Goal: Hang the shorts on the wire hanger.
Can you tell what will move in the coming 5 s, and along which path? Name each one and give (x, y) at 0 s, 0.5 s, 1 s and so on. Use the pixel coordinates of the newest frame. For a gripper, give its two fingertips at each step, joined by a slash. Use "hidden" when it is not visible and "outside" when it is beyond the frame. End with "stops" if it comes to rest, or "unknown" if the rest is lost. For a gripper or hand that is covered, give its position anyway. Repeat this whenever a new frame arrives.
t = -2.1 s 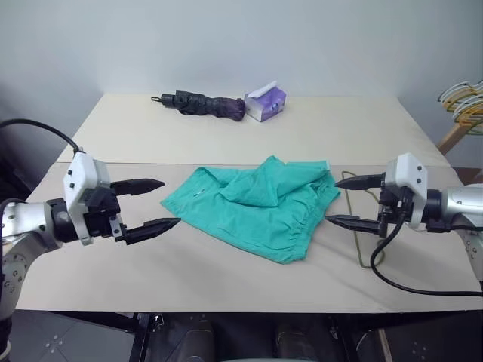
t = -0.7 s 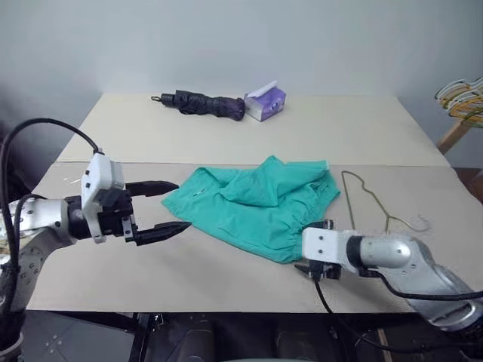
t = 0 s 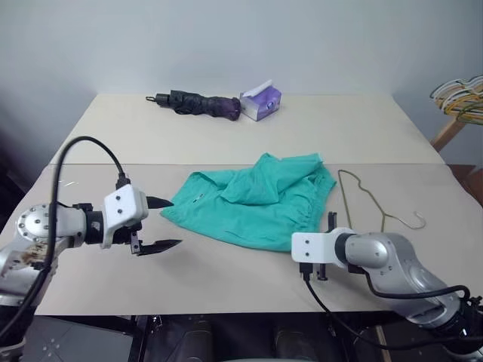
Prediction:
teal shorts: (253, 204) (255, 200) (257, 198) (254, 211) (251, 160) (255, 85) (253, 133) (240, 179) (230, 218) (231, 230) (232, 230)
olive green wire hanger: (368, 216) (368, 216) (365, 214) (359, 213) (357, 213) (358, 212) (355, 212) (354, 212) (354, 213) (357, 213) (359, 213)
left gripper: (174, 204)/(183, 241) (181, 204)/(185, 238) (189, 202)/(189, 217) (180, 215)/(180, 220) (168, 140)/(167, 145) (169, 48)/(168, 53) (175, 134)/(175, 140) (171, 220)/(170, 225) (167, 282)/(164, 295) (171, 242)/(164, 287) (207, 187)/(209, 230)
right gripper: (299, 244)/(298, 250) (307, 225)/(306, 230) (309, 221)/(309, 226) (312, 229)/(312, 234) (318, 159)/(319, 164) (329, 66)/(330, 70) (328, 126)/(328, 130) (314, 183)/(316, 188) (308, 229)/(310, 241) (335, 230)/(333, 261) (364, 232)/(357, 237)

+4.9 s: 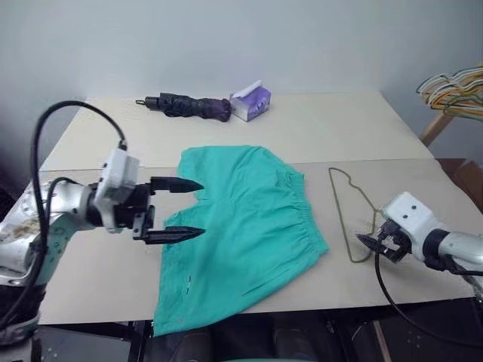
teal shorts: (232, 230) (232, 230) (232, 230) (225, 238) (209, 245) (209, 245) (209, 245) (210, 245) (214, 246) stops
olive green wire hanger: (359, 213) (359, 213) (373, 198) (323, 145) (288, 151) (286, 147) (283, 147) (277, 166) (286, 172) (285, 171) (315, 180)
left gripper: (205, 188)/(206, 231) (219, 184)/(222, 227) (223, 177)/(226, 221) (233, 125)/(243, 159) (241, 161)/(249, 189) (241, 176)/(244, 188) (237, 183)/(237, 186) (227, 187)/(227, 191) (232, 191)/(232, 197) (229, 189)/(230, 199) (204, 170)/(207, 197)
right gripper: (364, 231)/(356, 235) (363, 238)/(359, 244) (378, 235)/(376, 240) (366, 154)/(366, 158) (335, 149)/(335, 153) (334, 145)/(334, 149) (334, 142)/(331, 161) (337, 146)/(327, 185) (321, 182)/(317, 207) (316, 198)/(315, 204) (334, 223)/(333, 226)

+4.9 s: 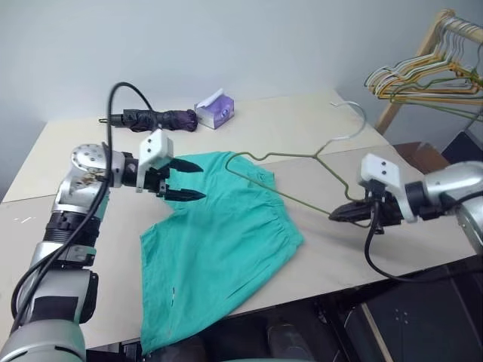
teal shorts: (214, 246) (219, 241) (226, 239) (231, 237) (232, 236) (232, 235) (235, 235) (235, 232) (234, 230) (215, 236) (206, 241)
olive green wire hanger: (307, 173) (349, 206) (346, 204) (354, 210) (351, 212) (335, 204) (322, 198) (311, 185) (299, 172) (274, 174) (265, 176)
left gripper: (204, 170)/(207, 196) (204, 168)/(207, 203) (206, 175)/(208, 211) (205, 179)/(206, 216) (203, 182)/(205, 218) (203, 180)/(205, 218) (203, 172)/(206, 209) (207, 156)/(212, 192) (211, 140)/(218, 175) (232, 137)/(229, 175) (228, 159)/(220, 189)
right gripper: (329, 216)/(328, 219) (353, 251)/(353, 253) (345, 247)/(346, 250) (354, 250)/(354, 253) (354, 255)/(355, 258) (339, 246)/(340, 249) (328, 237)/(329, 240) (326, 221)/(326, 224) (324, 204)/(323, 207) (310, 201)/(309, 204) (304, 204)/(303, 207)

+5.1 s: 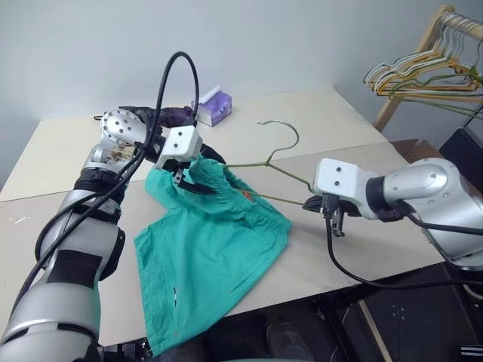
teal shorts: (205, 241) (205, 241) (205, 241) (208, 240) (207, 240) (206, 240) (221, 241) (228, 243) (230, 244) (228, 243) (220, 238)
olive green wire hanger: (263, 176) (258, 177) (254, 165) (255, 156) (254, 147) (251, 147) (241, 160) (235, 174) (229, 182) (229, 182) (210, 179)
left gripper: (226, 164)/(217, 192) (217, 176)/(215, 185) (214, 180)/(212, 183) (212, 181)/(210, 184) (211, 177)/(210, 180) (209, 178)/(207, 181) (199, 185)/(198, 188) (192, 191)/(191, 194) (187, 190)/(186, 193) (186, 189)/(184, 192) (166, 194)/(165, 197)
right gripper: (303, 204)/(302, 207) (300, 203)/(299, 206) (319, 180)/(311, 204) (380, 173)/(354, 195) (318, 209)/(297, 223) (278, 220)/(272, 225) (289, 211)/(287, 214) (296, 208)/(295, 211) (299, 213)/(298, 216) (311, 212)/(310, 216) (340, 202)/(324, 219)

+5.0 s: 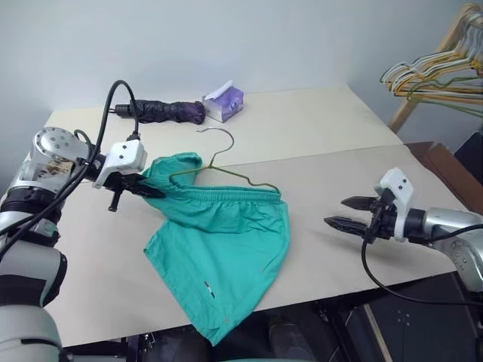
teal shorts: (220, 238) (223, 235) (227, 235) (231, 236) (235, 236) (240, 234) (248, 231) (256, 230) (256, 231) (260, 234) (306, 241)
olive green wire hanger: (210, 179) (218, 171) (219, 176) (219, 183) (222, 184) (231, 180) (241, 176) (250, 172) (252, 171) (281, 167) (367, 185)
left gripper: (166, 194)/(165, 197) (174, 190)/(173, 193) (174, 193)/(173, 196) (174, 196)/(172, 199) (177, 197)/(176, 200) (187, 195)/(185, 198) (199, 193)/(197, 196) (208, 189)/(206, 192) (206, 180)/(206, 188) (212, 133)/(215, 166) (212, 64)/(230, 86)
right gripper: (340, 202)/(324, 219) (293, 198)/(275, 216) (295, 201)/(285, 212) (300, 205)/(296, 210) (305, 200)/(301, 206) (313, 186)/(304, 200) (320, 161)/(305, 188) (297, 181)/(290, 200) (294, 192)/(293, 196) (312, 206)/(310, 210) (364, 235)/(363, 238)

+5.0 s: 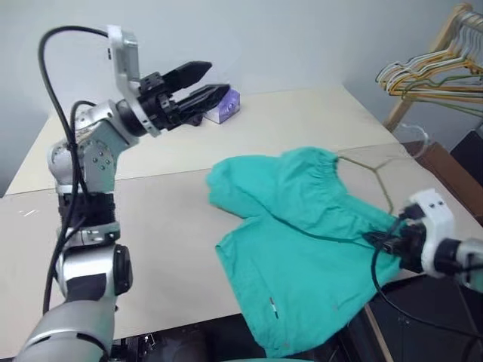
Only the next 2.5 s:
teal shorts: (306, 241) (374, 230) (406, 221) (424, 220) (442, 219) (440, 219)
olive green wire hanger: (367, 185) (459, 176) hidden hidden hidden hidden
left gripper: (212, 64)/(230, 86) (251, 58)/(270, 81) (252, 64)/(270, 91) (250, 68)/(268, 97) (249, 72)/(266, 104) (226, 106)/(243, 136)
right gripper: (364, 235)/(363, 238) (437, 225)/(436, 229) outside outside outside outside

